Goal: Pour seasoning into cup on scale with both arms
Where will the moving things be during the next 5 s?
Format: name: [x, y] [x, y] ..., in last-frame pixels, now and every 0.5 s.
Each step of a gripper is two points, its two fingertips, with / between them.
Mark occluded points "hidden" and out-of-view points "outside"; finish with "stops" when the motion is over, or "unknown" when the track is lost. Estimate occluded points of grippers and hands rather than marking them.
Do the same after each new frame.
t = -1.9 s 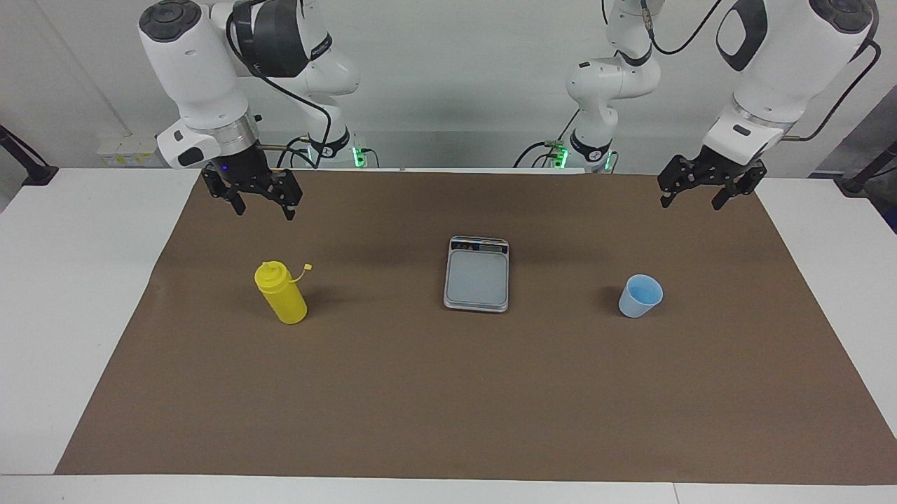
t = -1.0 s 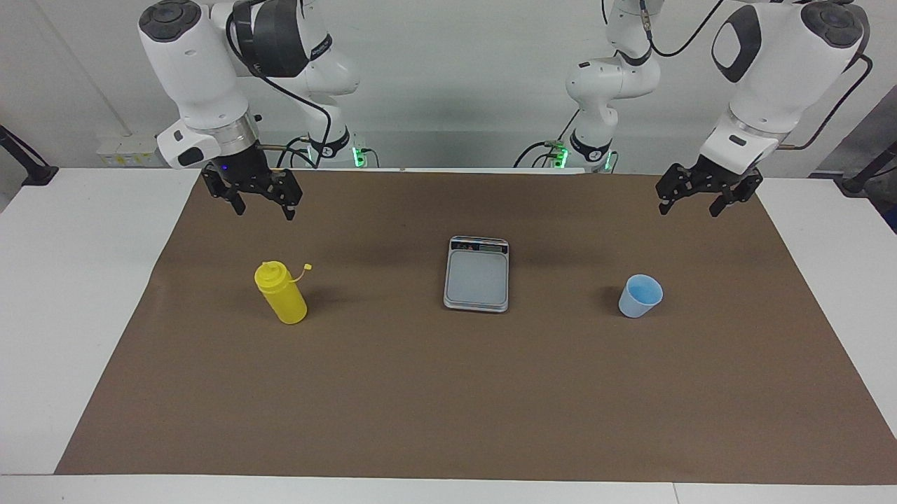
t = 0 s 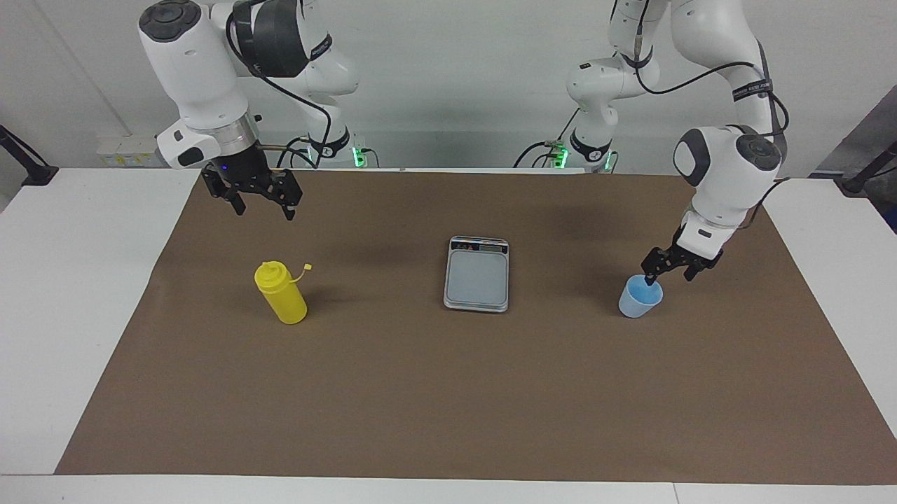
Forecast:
yellow squeeze bottle: [282, 293] [282, 293] [282, 293] [282, 293] [282, 293] [282, 293] [282, 293] [282, 293] [282, 292] [284, 291] [300, 289]
blue plastic cup: [641, 295] [641, 295] [641, 295] [641, 291] [572, 270] [499, 263] [487, 269] [480, 272] stops
robot's left gripper: [652, 283]/[688, 278] [640, 297]/[673, 292] [646, 301]/[656, 299] [652, 295]/[654, 295] [584, 276]/[585, 276] [510, 269]/[511, 269] [497, 275]/[498, 275] [492, 277]/[493, 277] [487, 278]/[496, 278] [511, 278]/[550, 274] [572, 267]/[616, 263]
robot's right gripper: [243, 211]/[289, 216] [243, 211]/[289, 216] [243, 211]/[289, 216] [245, 206]/[290, 212] [242, 212]/[286, 218] [234, 234]/[263, 251] [228, 272]/[240, 300] [246, 285]/[255, 318] [266, 287]/[275, 319] [280, 281]/[288, 312] [296, 284]/[300, 307]

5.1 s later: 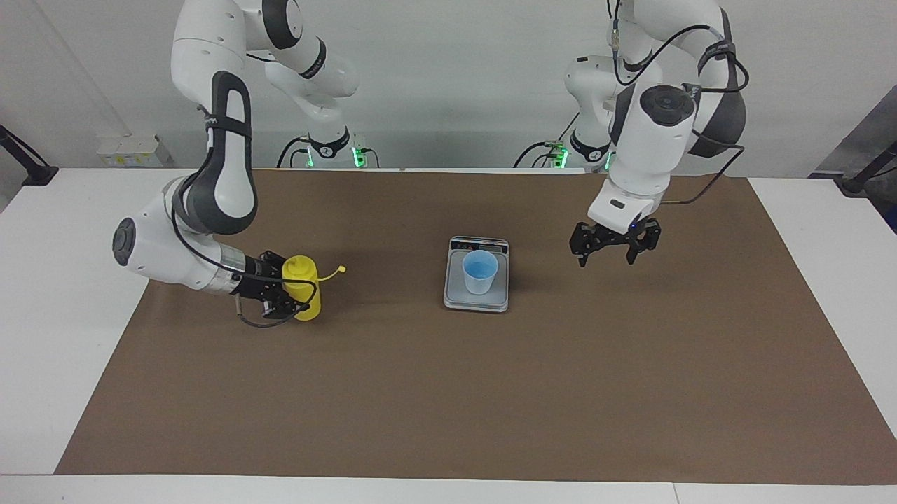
yellow squeeze bottle: [303, 288] [359, 280] [383, 286] [406, 297] [430, 308] [439, 318] [454, 309] [451, 311] [439, 308] [426, 300] [384, 291]
robot's left gripper: [583, 264]/[627, 261] [651, 237]/[698, 237] [697, 200]/[747, 201] [690, 183]/[740, 185] [690, 181]/[740, 183] [691, 188]/[741, 191] stops
robot's right gripper: [302, 283]/[305, 307] [350, 277]/[353, 301] [375, 282]/[380, 304] [393, 296]/[404, 313] [419, 306]/[439, 317] [426, 320]/[450, 328] [440, 312]/[465, 319] [437, 313]/[462, 320] [427, 308]/[445, 317] [417, 301]/[424, 316] [378, 289]/[378, 309]

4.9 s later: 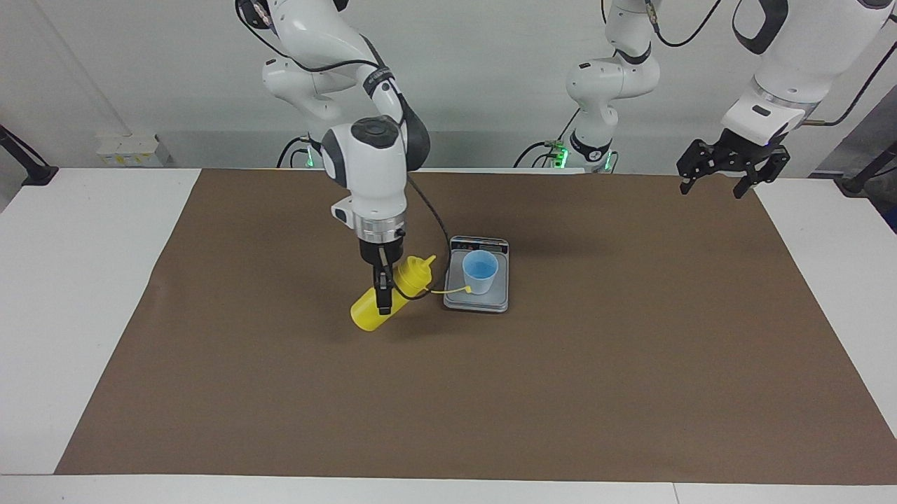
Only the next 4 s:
yellow squeeze bottle: [390, 294] [349, 273] [324, 270] [310, 268] [299, 271] stops
robot's right gripper: [386, 293]/[386, 313] [345, 271]/[345, 293] [319, 265]/[318, 287] [308, 263]/[306, 284] [301, 256]/[296, 290] [264, 245]/[275, 271] [255, 229]/[289, 243] [254, 204]/[299, 211] [249, 194]/[297, 197]

